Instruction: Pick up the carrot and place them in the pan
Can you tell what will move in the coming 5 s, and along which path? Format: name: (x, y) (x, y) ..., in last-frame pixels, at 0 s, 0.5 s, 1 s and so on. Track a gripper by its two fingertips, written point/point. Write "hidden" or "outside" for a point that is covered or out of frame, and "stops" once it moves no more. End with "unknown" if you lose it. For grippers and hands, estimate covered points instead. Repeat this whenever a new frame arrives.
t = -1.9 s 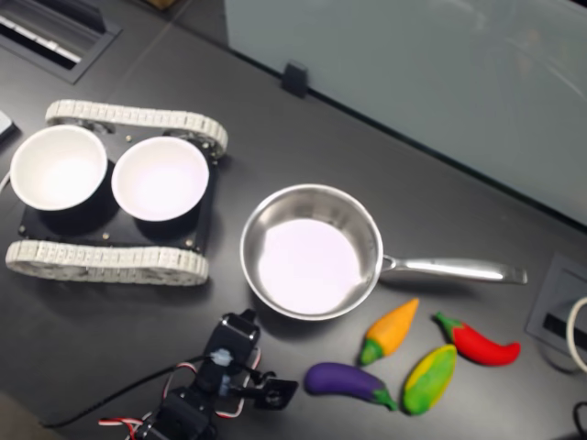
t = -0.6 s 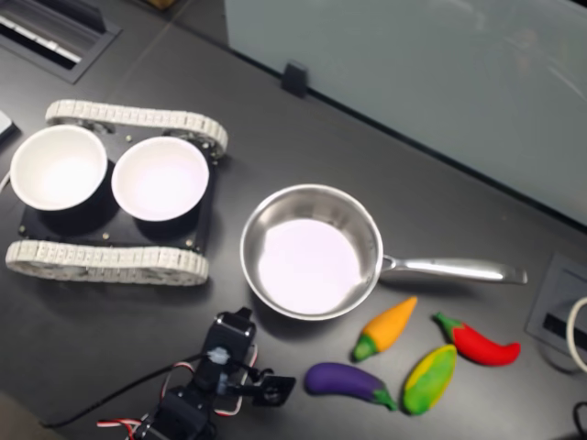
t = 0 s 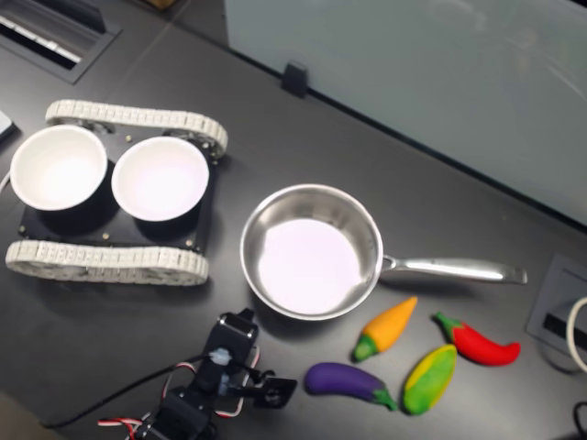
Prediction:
robot's right gripper: (254, 305)/(253, 306) (250, 308)/(249, 310) (251, 316)/(249, 317) (261, 319)/(260, 320) (274, 320)/(273, 321) (275, 330)/(274, 330) (285, 331)/(284, 331) (322, 328)/(321, 329) (373, 326)/(371, 326) (409, 327)/(406, 327) (418, 337)/(416, 338)

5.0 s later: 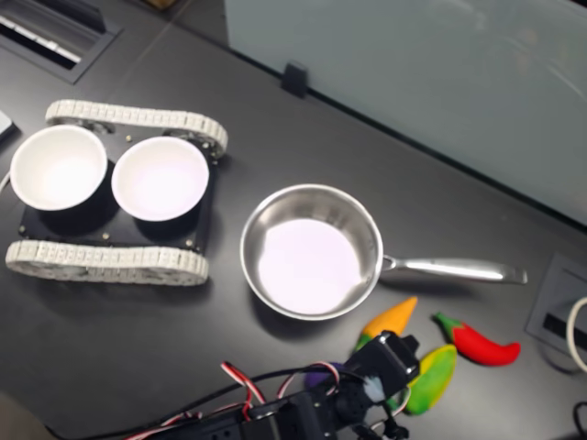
robot's right gripper: (418, 337)/(416, 338) (449, 330)/(420, 335) (458, 334)/(412, 344) (462, 344)/(400, 356) (463, 342)/(393, 359) (457, 338)/(385, 361) (459, 331)/(384, 362) (455, 326)/(381, 365) (442, 324)/(373, 368) (426, 318)/(360, 360) (416, 318)/(359, 357)

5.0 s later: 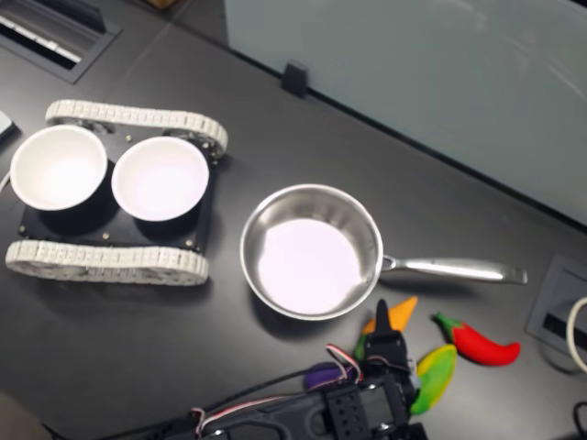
orange toy carrot: (385, 329) (385, 329) (385, 329) (385, 328) (384, 329) (383, 331) (383, 333) (386, 338) (405, 336) (437, 324) (444, 305)
robot's right gripper: (416, 318)/(359, 357) (409, 321)/(354, 358) (406, 323)/(357, 357) (405, 324)/(365, 354) (381, 338)/(366, 349) (371, 344)/(366, 348) (368, 344)/(364, 347) (374, 343)/(369, 346) (409, 330)/(403, 332) (442, 316)/(436, 317) (461, 296)/(454, 297)

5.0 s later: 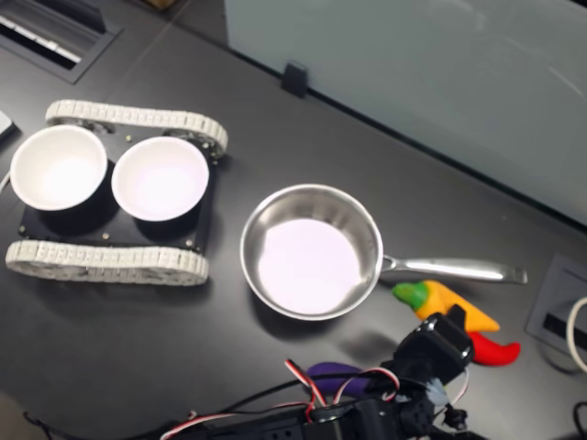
orange toy carrot: (444, 305) (437, 272) (407, 249) (358, 227) (318, 212) (322, 219) (315, 226) (309, 233) (300, 230) (293, 231) (290, 243)
robot's right gripper: (461, 296)/(454, 297) (461, 263)/(455, 264) (431, 239)/(426, 241) (363, 208)/(359, 210) (336, 203)/(332, 206) (338, 216)/(334, 219) (328, 219)/(324, 222) (325, 228)/(322, 231) (327, 227)/(311, 241) (343, 200)/(302, 239) (350, 188)/(298, 238)

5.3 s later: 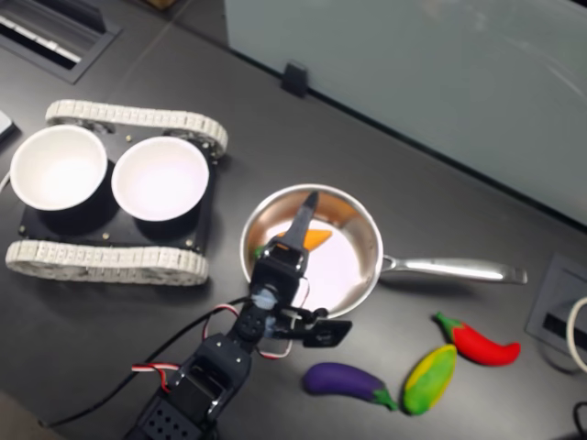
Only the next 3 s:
robot's right gripper: (350, 189)/(298, 237) (320, 217)/(303, 231) (294, 234)/(293, 235) (275, 246)/(274, 247) (258, 262)/(258, 263) (253, 281)/(252, 282) (252, 307)/(250, 308)

